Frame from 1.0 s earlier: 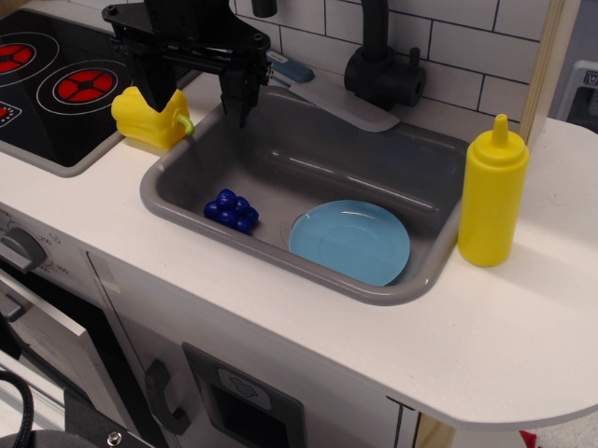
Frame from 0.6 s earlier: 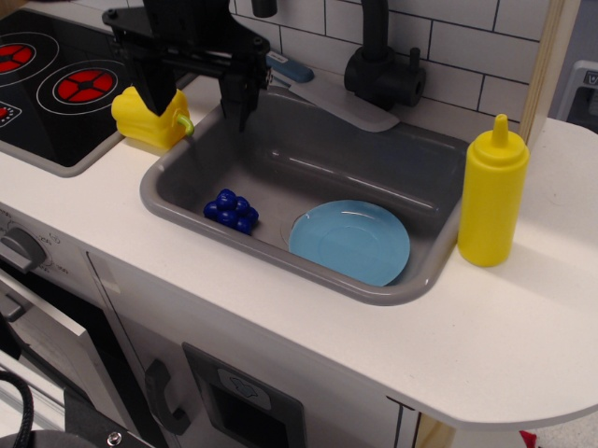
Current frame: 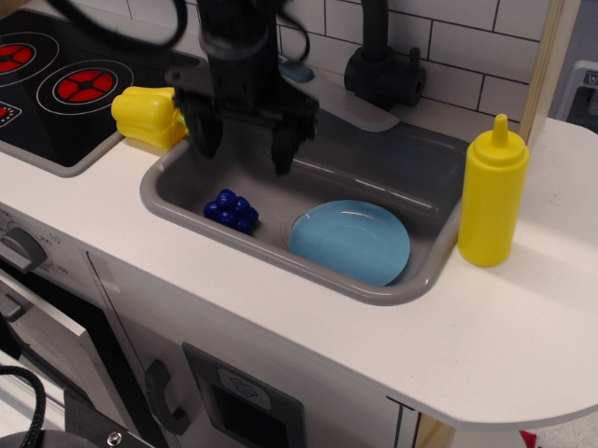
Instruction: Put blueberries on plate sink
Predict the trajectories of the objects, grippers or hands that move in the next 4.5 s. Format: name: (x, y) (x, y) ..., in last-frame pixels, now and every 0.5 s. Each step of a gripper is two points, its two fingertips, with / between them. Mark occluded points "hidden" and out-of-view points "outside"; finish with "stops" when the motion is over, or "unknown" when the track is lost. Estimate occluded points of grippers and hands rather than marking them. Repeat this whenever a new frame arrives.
dark blue toy blueberries: (231, 214) (231, 214) (231, 214) (232, 214) (233, 213) (237, 208) (278, 204) (335, 213) (349, 247) (348, 247)
black robot gripper: (208, 158)/(281, 175) (208, 182)/(277, 199) (210, 198)/(276, 217) (210, 202)/(268, 220) (213, 200)/(255, 214) (216, 196)/(261, 207) (255, 190)/(303, 201) (310, 194)/(363, 202) (314, 201)/(388, 211) (301, 148)/(380, 156)

